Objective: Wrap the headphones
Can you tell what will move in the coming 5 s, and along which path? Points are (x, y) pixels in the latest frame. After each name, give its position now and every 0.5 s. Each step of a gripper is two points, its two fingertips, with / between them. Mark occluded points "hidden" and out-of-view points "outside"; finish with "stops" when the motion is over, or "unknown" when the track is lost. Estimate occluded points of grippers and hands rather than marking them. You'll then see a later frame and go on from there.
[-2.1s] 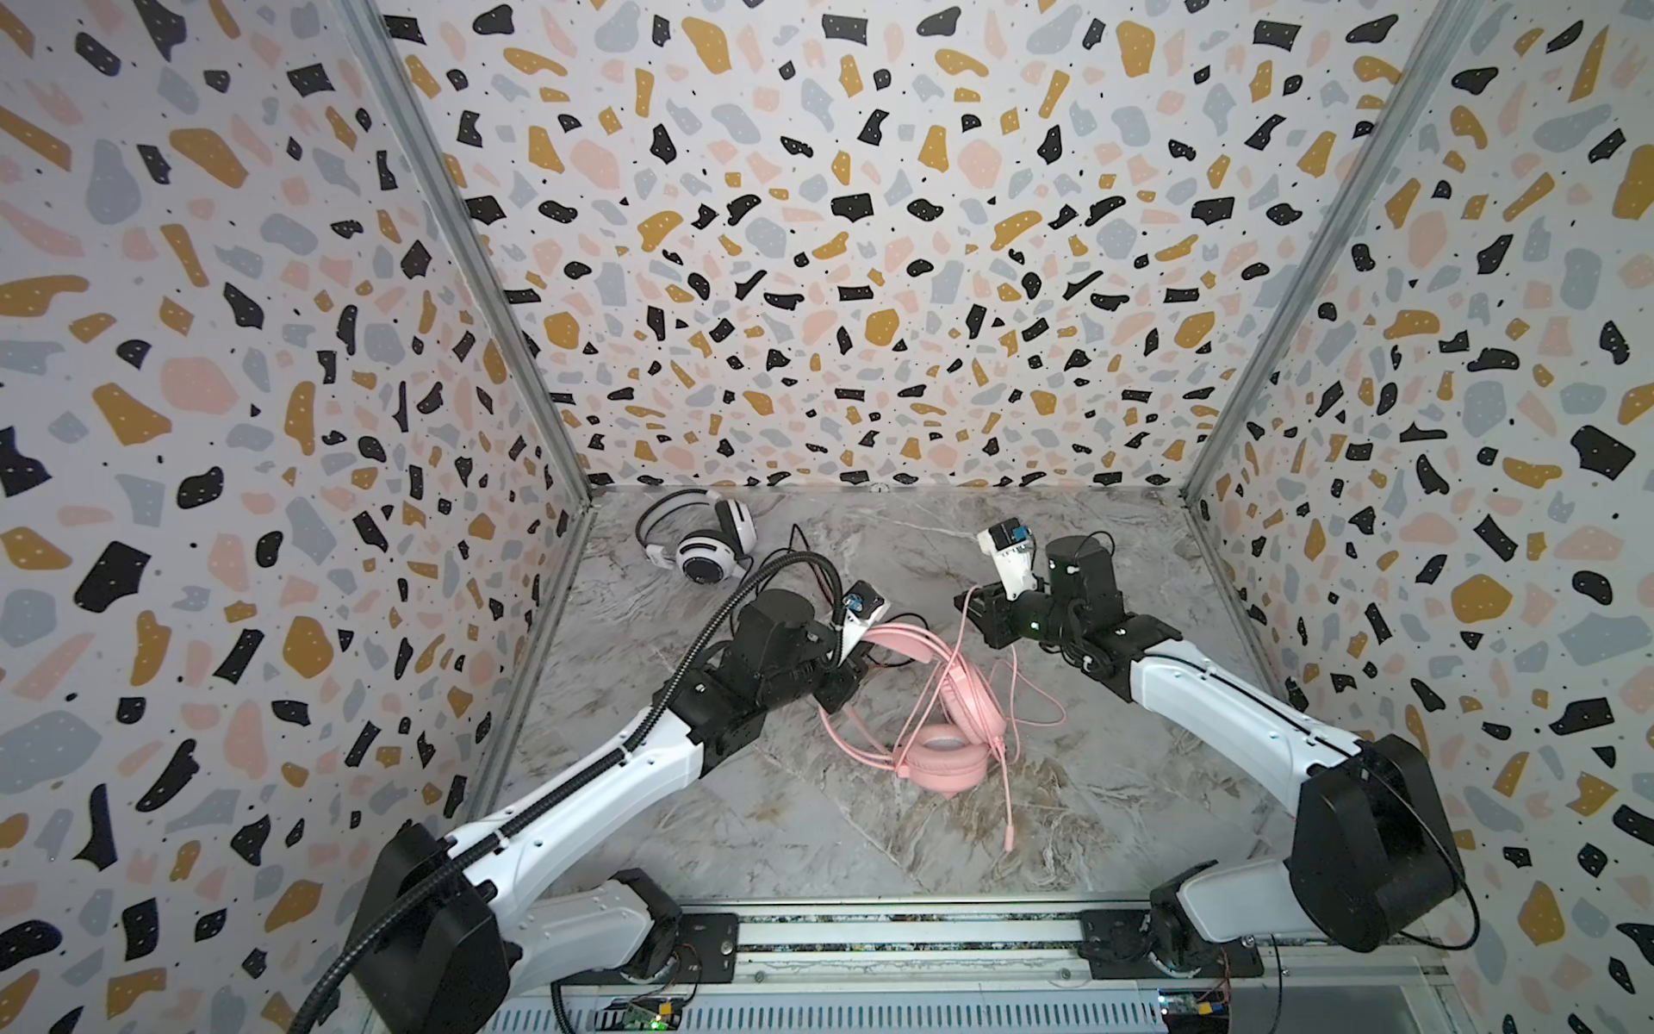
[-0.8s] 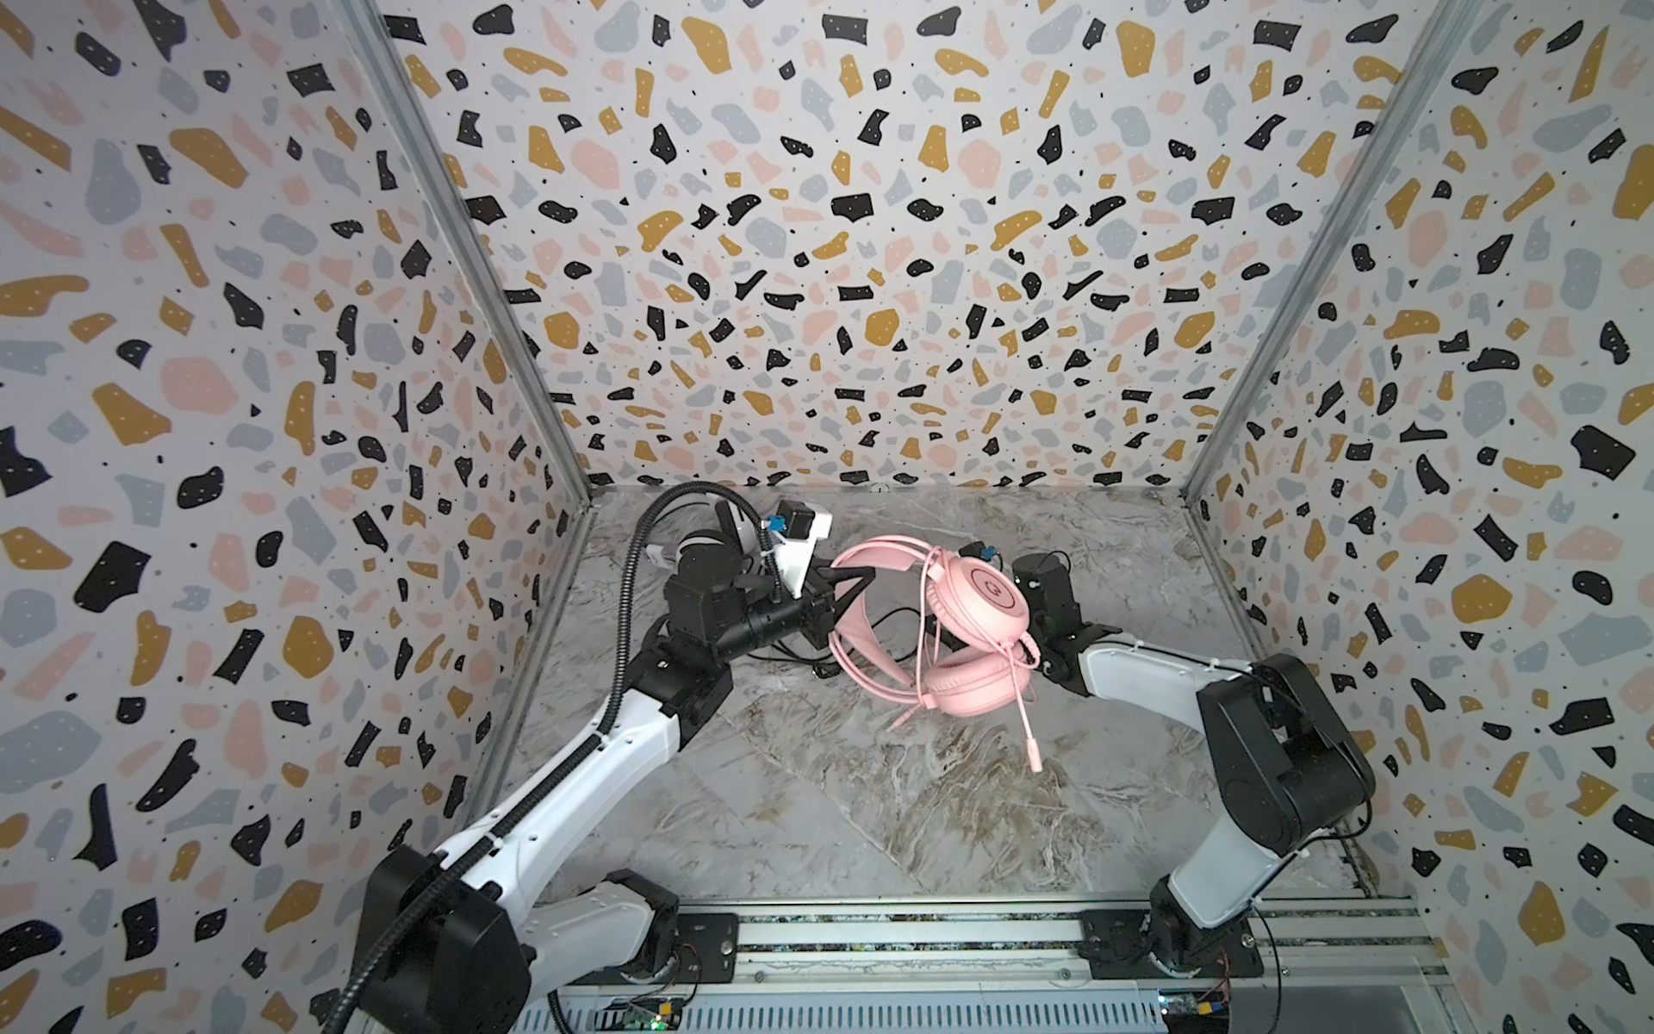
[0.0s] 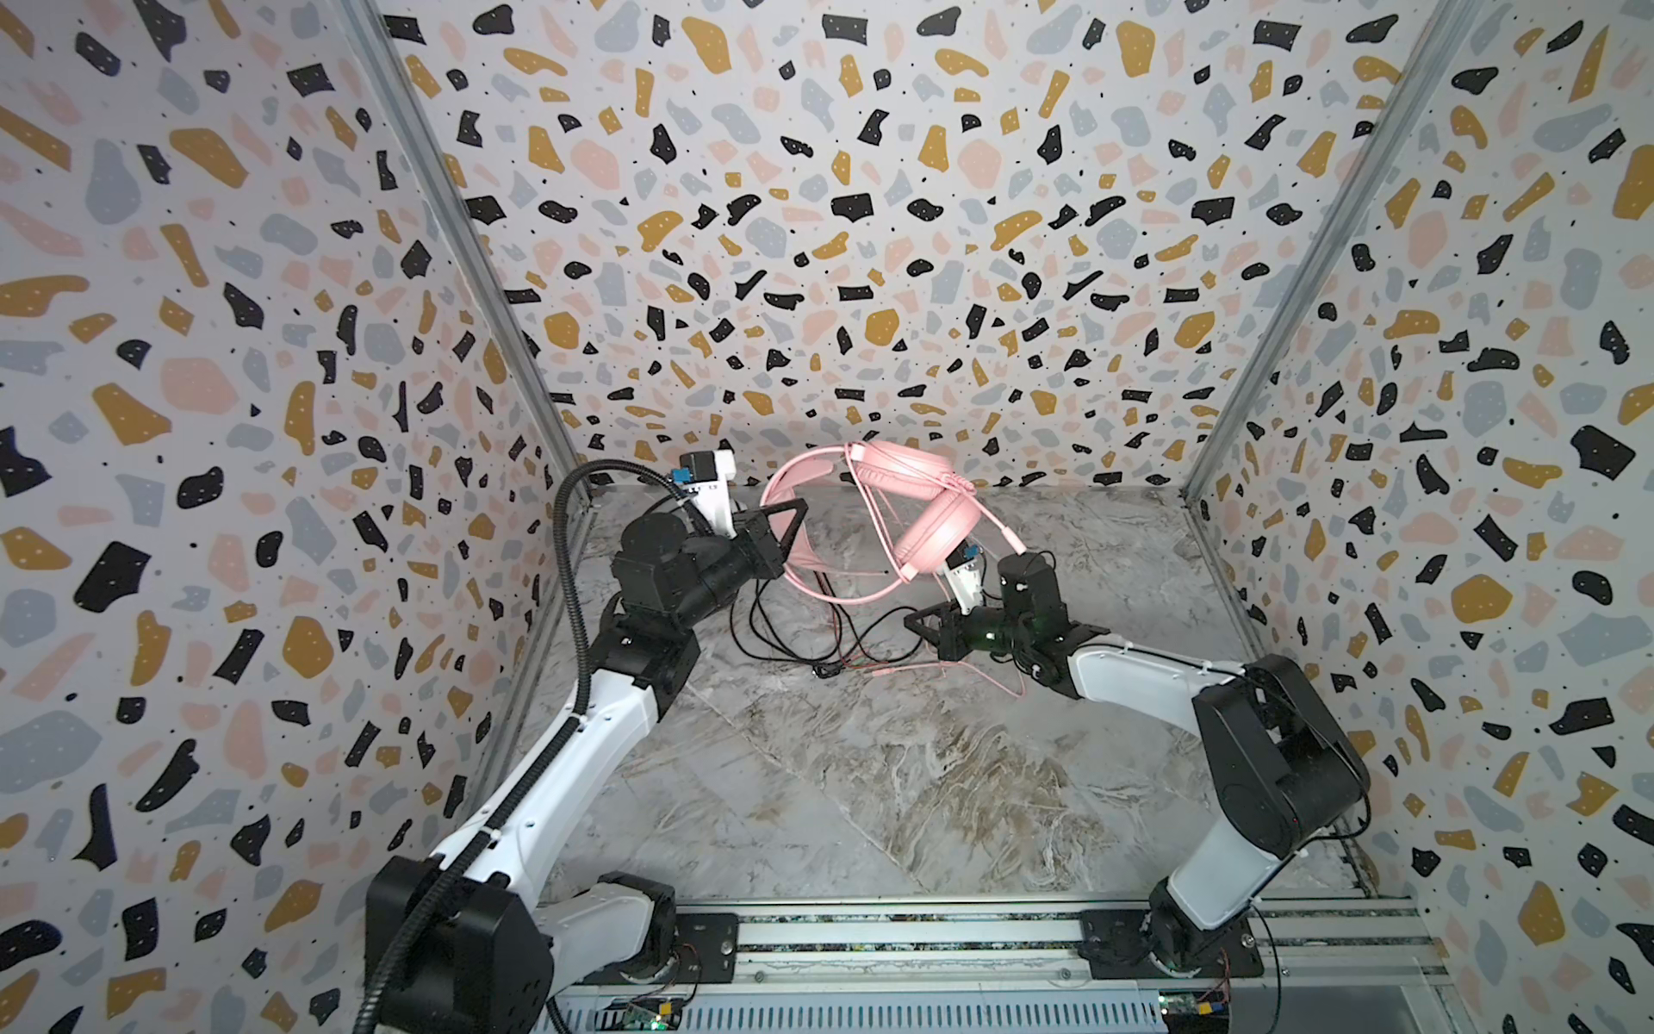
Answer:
pink wired headphones: (876, 517) (843, 476) (804, 411) (785, 396) (763, 428) (765, 472) (768, 517) (793, 548) (834, 561) (875, 579) (909, 598)
robot's left gripper: (799, 502)/(802, 502) (768, 480)/(770, 478) (732, 434)/(735, 432) (717, 414)/(719, 412) (692, 456)/(694, 454) (688, 508)/(692, 507) (684, 534)/(688, 533) (711, 561)/(714, 560) (750, 565)/(754, 564) (795, 574)/(799, 574) (832, 580)/(835, 580)
robot's right gripper: (907, 619)/(907, 619) (890, 620)/(890, 620) (871, 643)/(871, 643) (887, 640)/(887, 640) (916, 640)/(917, 640) (953, 637)/(953, 637) (959, 627)/(959, 626) (968, 624)/(968, 623) (985, 612)/(985, 611) stops

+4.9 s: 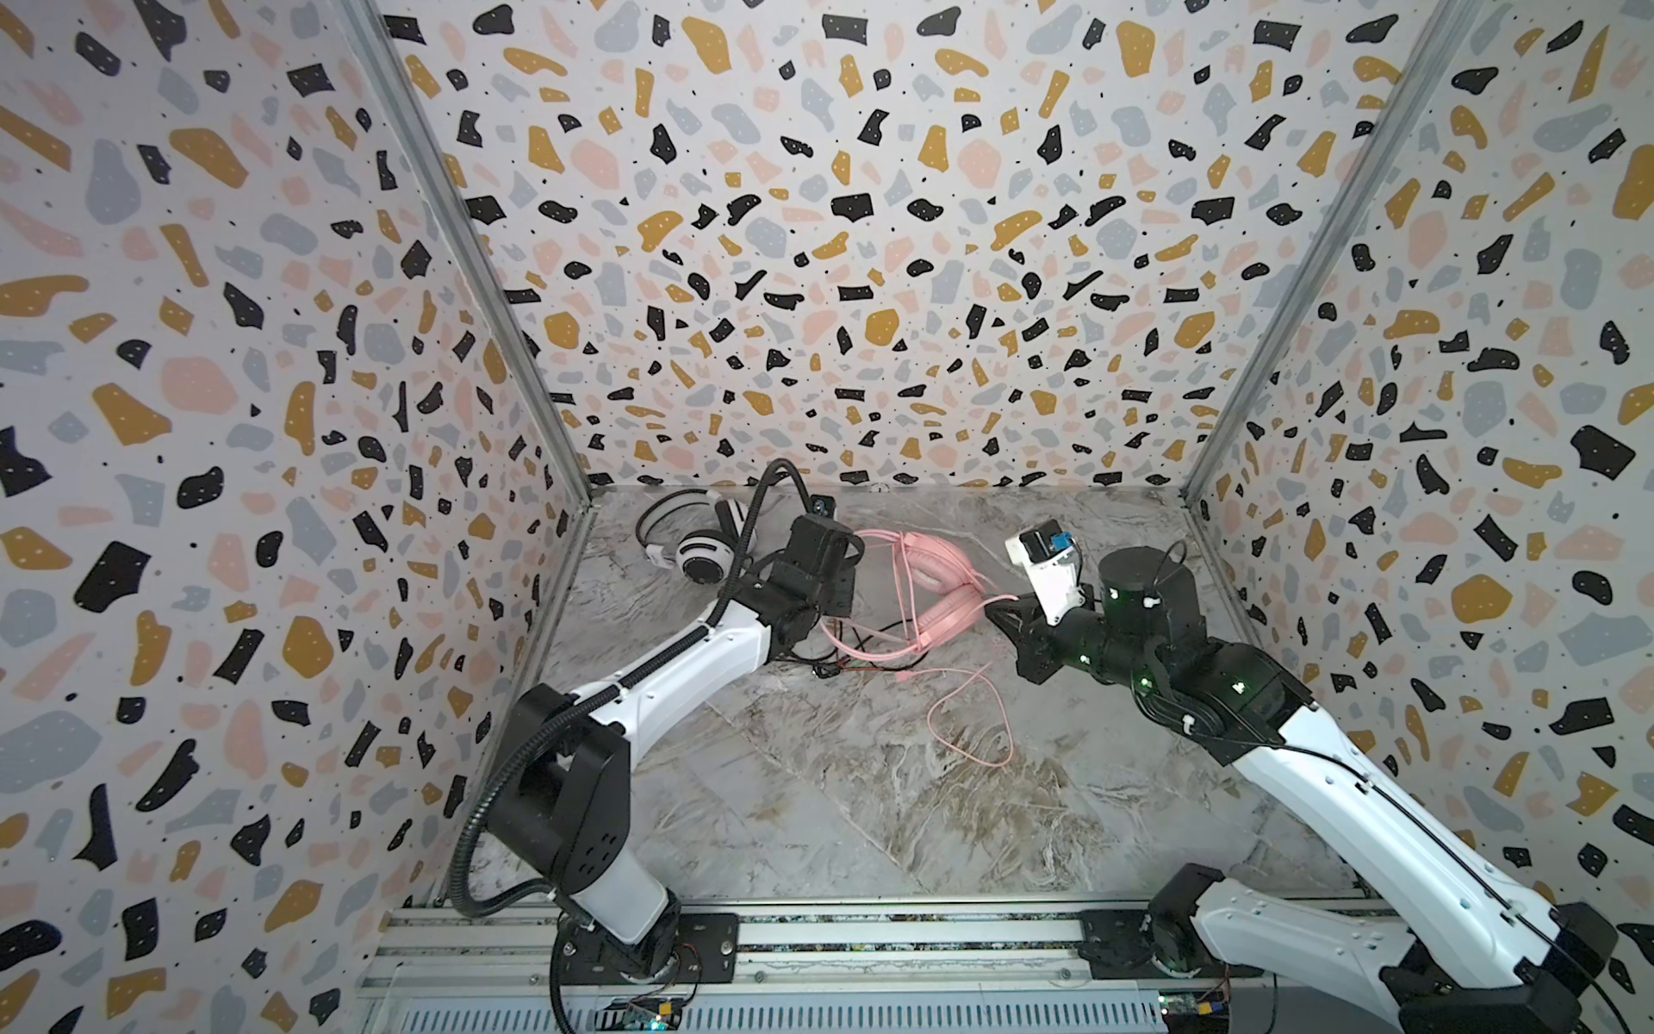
pink wired headphones: (907, 595) (914, 611) (919, 629) (926, 671) (943, 739) (946, 726) (946, 739) (950, 748) (959, 754) (966, 722) (956, 693)
robot's left gripper: (825, 574)/(829, 575) (842, 583)/(845, 584) (845, 590)/(849, 591) (837, 613)/(841, 615) (876, 670)/(879, 673) (888, 667)/(891, 670) (897, 681)/(900, 684) (898, 693)/(901, 697) (907, 692)/(910, 695) (910, 666)/(912, 668) (897, 647)/(899, 649)
robot's right gripper: (983, 611)/(983, 611) (938, 628)/(938, 628) (948, 623)/(949, 623) (971, 619)/(972, 619) (979, 611)/(981, 610) (1002, 598)/(1005, 597) (1013, 575)/(1020, 573) (1029, 553)/(1035, 552) (1022, 557)/(1027, 556) (1004, 606)/(1011, 605) (994, 612)/(1002, 611)

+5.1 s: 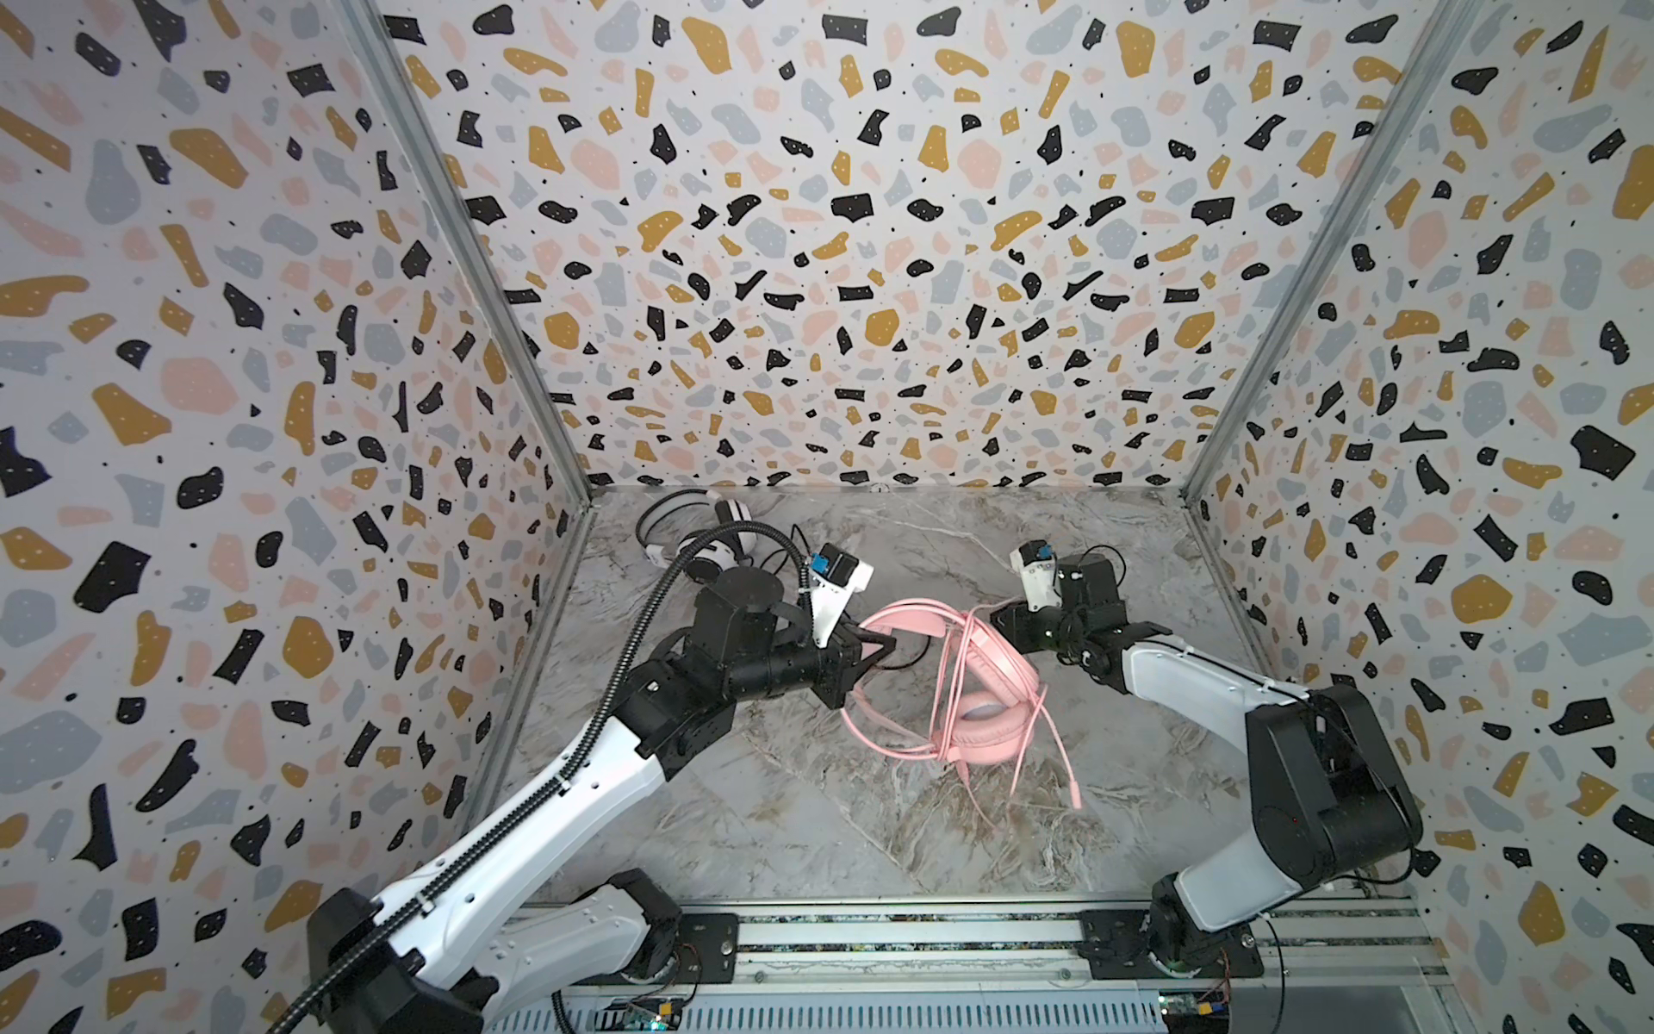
pink wired headphones: (954, 688) (931, 645) (915, 619) (899, 592) (894, 589) (892, 584) (885, 581) (878, 577) (874, 571) (881, 566) (876, 533)
robot's left gripper: (893, 643)/(896, 645) (873, 613)/(875, 615) (850, 585)/(853, 586) (843, 565)/(845, 565) (839, 559)/(841, 559) (837, 554)/(839, 555) (827, 545)/(828, 546) (824, 549)/(826, 549) (819, 544)/(821, 545) (817, 535)/(819, 535) (809, 510)/(810, 510)
robot's right gripper: (993, 614)/(1000, 613) (1000, 611)/(1010, 611) (1019, 614)/(1028, 614) (1020, 616)/(1029, 616) (1028, 615)/(1028, 615) (1030, 614)/(1032, 614) (1031, 613)/(1038, 613) (1053, 592)/(1053, 592) (1068, 568)/(1068, 568) (1068, 539)/(1068, 539) (1062, 533)/(1062, 533)

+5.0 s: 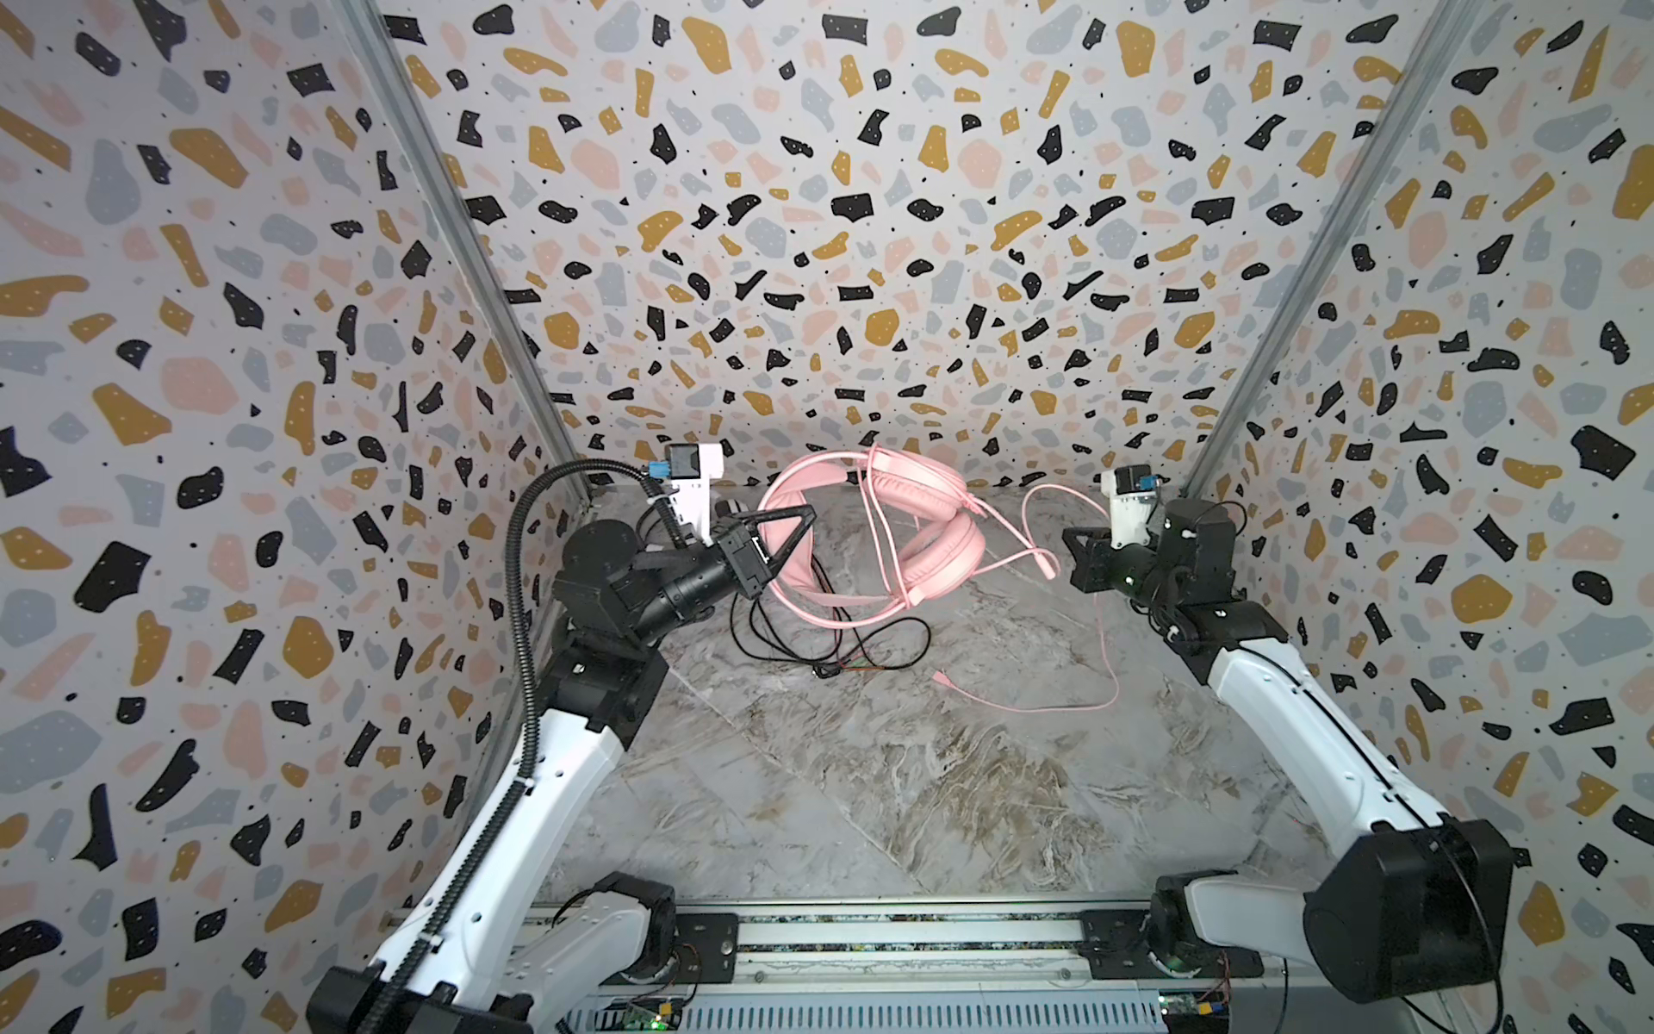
pink wired headphones: (876, 533) (840, 429) (766, 396) (739, 401) (847, 527) (888, 629) (901, 682) (926, 708) (960, 711) (993, 678) (1006, 631)
robot's left gripper: (809, 510)/(810, 510) (776, 425)/(778, 424) (715, 396)/(716, 395) (684, 404)/(686, 403) (805, 476)/(809, 476) (866, 573)/(869, 576) (888, 613)/(890, 617) (912, 654)/(913, 657) (942, 643)/(942, 647) (955, 612)/(955, 615) (958, 580)/(959, 583)
robot's right gripper: (1062, 533)/(1062, 533) (1081, 552)/(1081, 552) (1114, 579)/(1114, 579) (1144, 585)/(1144, 585) (1177, 544)/(1177, 544) (1173, 493)/(1173, 493) (1209, 460)/(1209, 460) (1157, 479)/(1157, 479) (1115, 502)/(1115, 502) (1014, 546)/(1014, 546) (973, 582)/(973, 582)

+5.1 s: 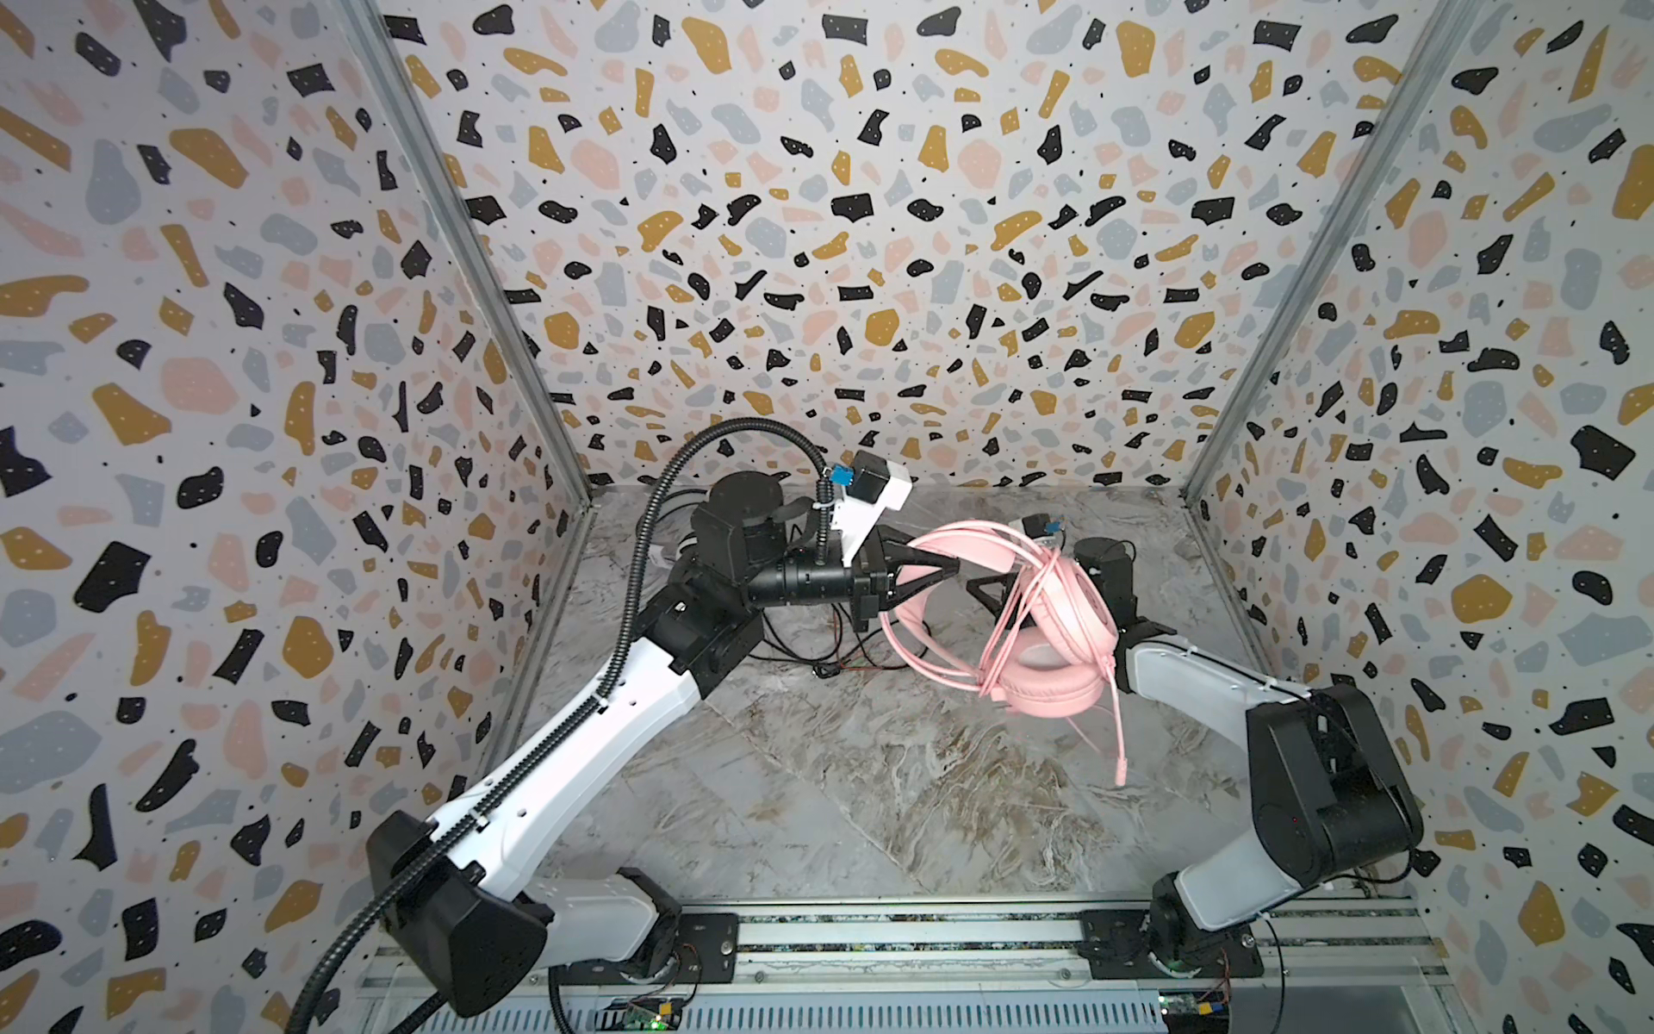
pink wired headphones: (1008, 620) (995, 561) (971, 503) (941, 476) (907, 460) (884, 482) (873, 488) (861, 480) (852, 478) (853, 535) (883, 643)
robot's left gripper: (958, 566)/(959, 569) (929, 522)/(931, 524) (902, 479)/(904, 480) (872, 450)/(875, 451) (836, 444)/(839, 445) (812, 464)/(816, 465) (793, 474)/(798, 474) (776, 466)/(780, 466) (765, 447)/(769, 446) (779, 510)/(783, 511) (836, 598)/(839, 600)
robot's right gripper: (968, 585)/(968, 585) (943, 603)/(943, 603) (930, 661)/(931, 661) (921, 672)/(921, 672) (936, 691)/(936, 691) (955, 709)/(955, 709) (947, 722)/(947, 722) (946, 730)/(946, 729) (949, 729)/(950, 728) (972, 658)/(972, 658) (974, 597)/(976, 595)

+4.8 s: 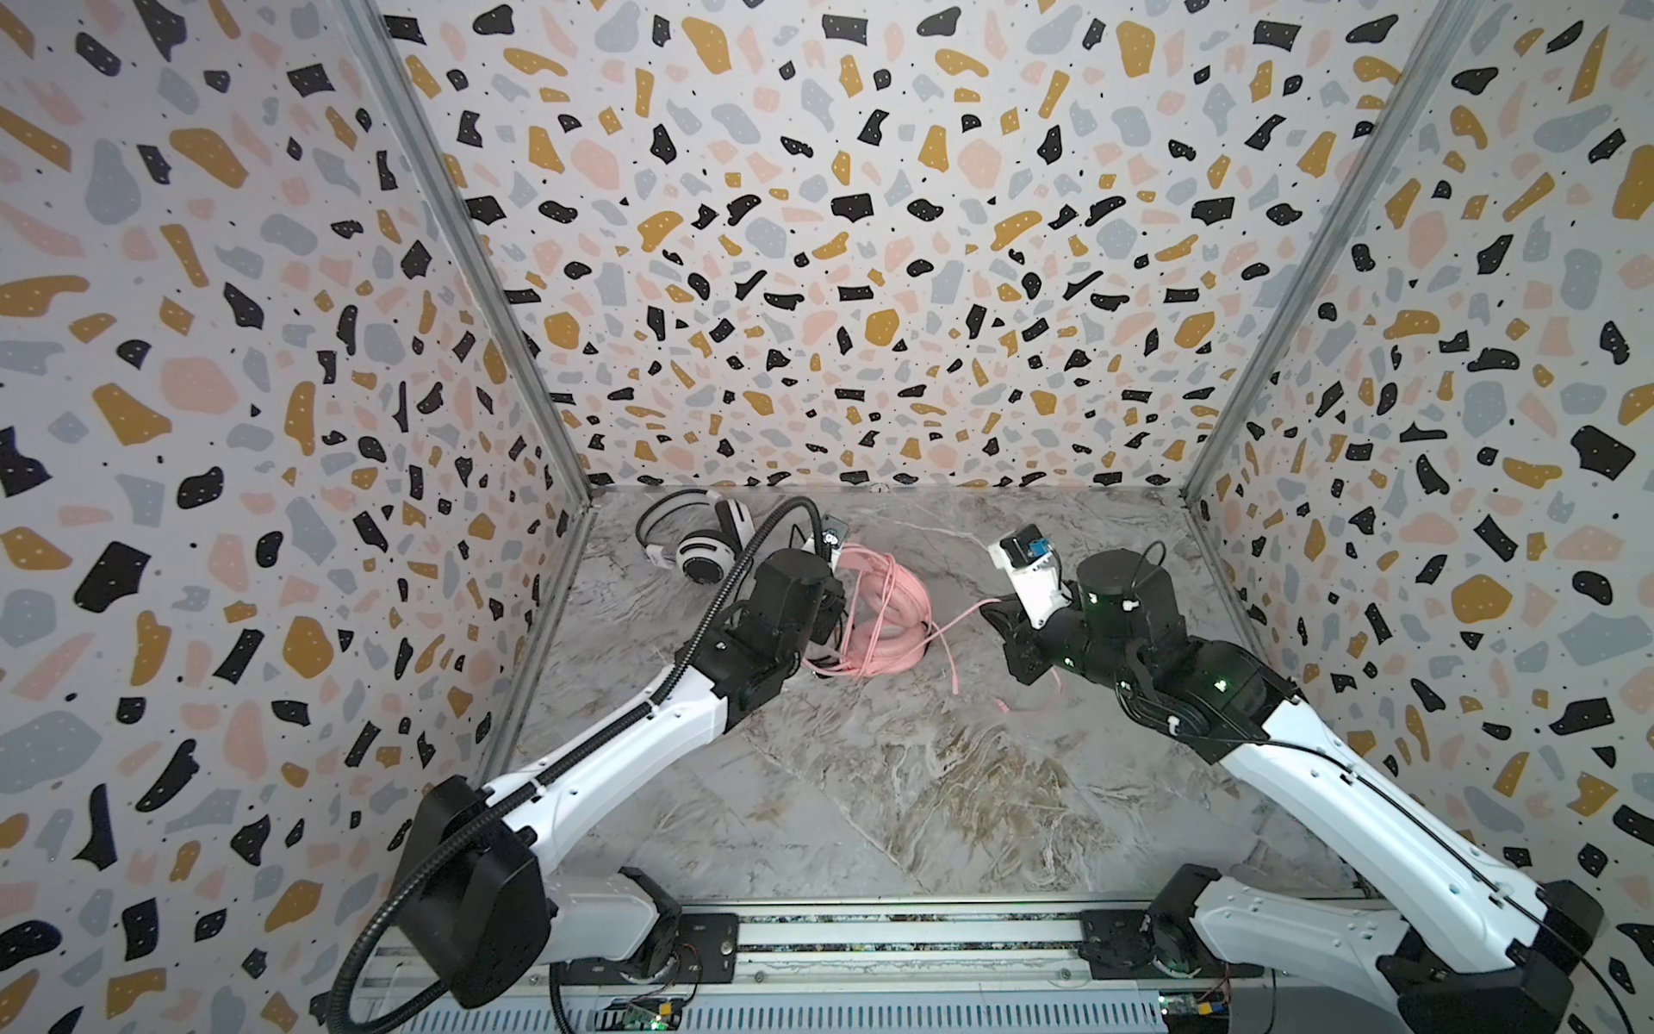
pink wired headphones: (868, 613) (905, 688) (929, 696) (953, 690) (987, 674) (1008, 644) (1004, 592) (951, 528) (890, 479) (855, 486) (829, 508)
robot's left gripper: (809, 569)/(813, 570) (868, 630)/(871, 634) (900, 651)/(902, 654) (910, 646)/(912, 649) (929, 619)/(931, 622) (930, 588)/(931, 591) (923, 549)/(925, 552) (890, 504)/(893, 506) (821, 472)/(824, 472) (791, 482)/(794, 481) (769, 504)/(772, 503)
robot's right gripper: (979, 608)/(981, 607) (984, 587)/(986, 586) (990, 572)/(994, 569) (982, 575)/(986, 572) (959, 606)/(964, 602) (943, 612)/(947, 608) (933, 634)/(936, 632) (931, 674)/(934, 673) (926, 691)/(928, 690) (924, 715)/(926, 714) (941, 719)/(944, 717)

